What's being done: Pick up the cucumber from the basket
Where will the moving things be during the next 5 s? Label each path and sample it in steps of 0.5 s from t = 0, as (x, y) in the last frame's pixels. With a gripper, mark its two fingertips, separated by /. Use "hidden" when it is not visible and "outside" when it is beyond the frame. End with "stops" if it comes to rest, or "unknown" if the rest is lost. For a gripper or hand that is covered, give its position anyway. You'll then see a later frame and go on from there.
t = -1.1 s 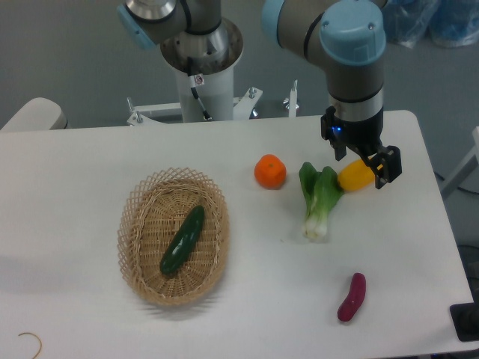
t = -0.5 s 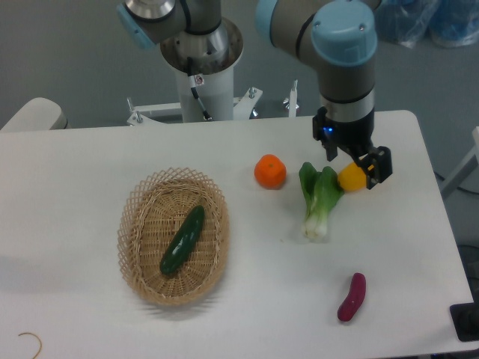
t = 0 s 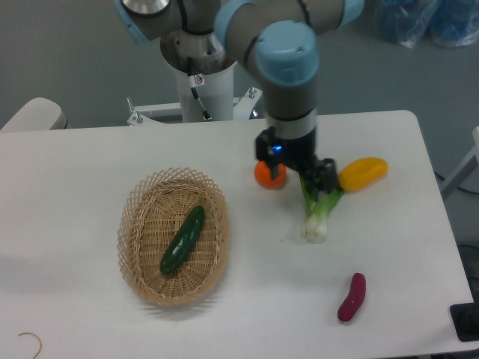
dark green cucumber: (183, 240) (183, 240) (183, 240) (183, 240) (183, 240) (183, 240) (183, 240) (207, 234) (254, 224) (300, 214) (351, 194)
gripper: (320, 197)/(281, 177) (249, 205)/(207, 192) (212, 228)/(174, 213) (202, 238)/(167, 221) (202, 244)/(168, 226) (201, 244)/(169, 228) (193, 242)/(177, 233) (193, 242)/(179, 234) (210, 243)/(194, 235) (300, 223)/(281, 214) (370, 195)/(351, 186)

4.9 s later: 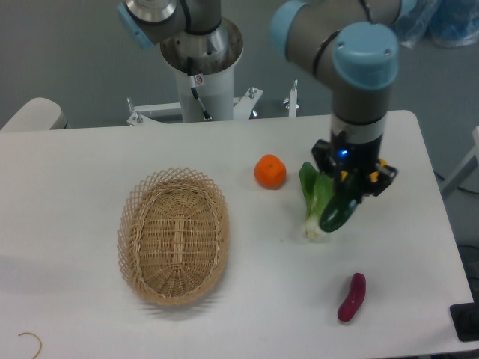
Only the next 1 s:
dark green cucumber: (347, 196) (365, 189) (367, 189)
gripper: (359, 200)/(339, 191) (377, 196)/(358, 187) (379, 195)/(359, 186)

